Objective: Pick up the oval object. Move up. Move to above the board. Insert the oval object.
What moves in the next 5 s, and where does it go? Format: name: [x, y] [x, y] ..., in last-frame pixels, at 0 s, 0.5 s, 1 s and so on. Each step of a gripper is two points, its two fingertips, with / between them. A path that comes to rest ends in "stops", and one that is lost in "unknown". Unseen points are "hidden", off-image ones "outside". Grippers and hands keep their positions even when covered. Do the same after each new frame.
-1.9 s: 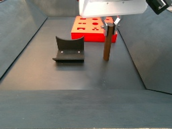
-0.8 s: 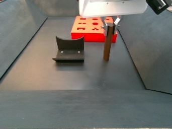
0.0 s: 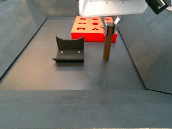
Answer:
brown oval peg: [108, 41] [109, 37] [109, 33] [110, 26] [110, 19] [110, 12] [111, 12] [111, 12] [111, 11] [108, 6] [105, 7]
gripper: [104, 34]/[114, 34] [104, 30]/[115, 30] [105, 23]/[115, 25] [104, 17]/[114, 20] outside/[115, 1] outside outside outside outside outside outside

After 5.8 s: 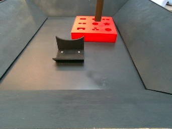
brown oval peg: [99, 8] [97, 9] [97, 8] [97, 7] [96, 7] [97, 7] [97, 7] [96, 7] [95, 8] [96, 10] [97, 11]
gripper: outside outside/[97, 1] outside outside outside outside outside outside outside [96, 1]/[96, 3] [96, 5]/[96, 7]

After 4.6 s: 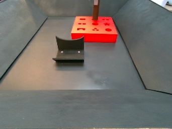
brown oval peg: [96, 10] [97, 11] [97, 11] [96, 11] [96, 11] [95, 8] [97, 4] [97, 1] hidden hidden hidden
gripper: [96, 2]/[96, 5] [96, 5]/[96, 7] [96, 6]/[96, 8] [95, 5]/[95, 8] [95, 5]/[95, 7] outside outside outside outside outside outside

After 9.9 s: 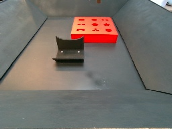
brown oval peg: [99, 1] [99, 1] [100, 1] [100, 1] [100, 1] [100, 1] [95, 3] [95, 5] [95, 7] [95, 8] [95, 9]
gripper: outside outside outside outside outside outside outside outside outside outside outside/[95, 1]

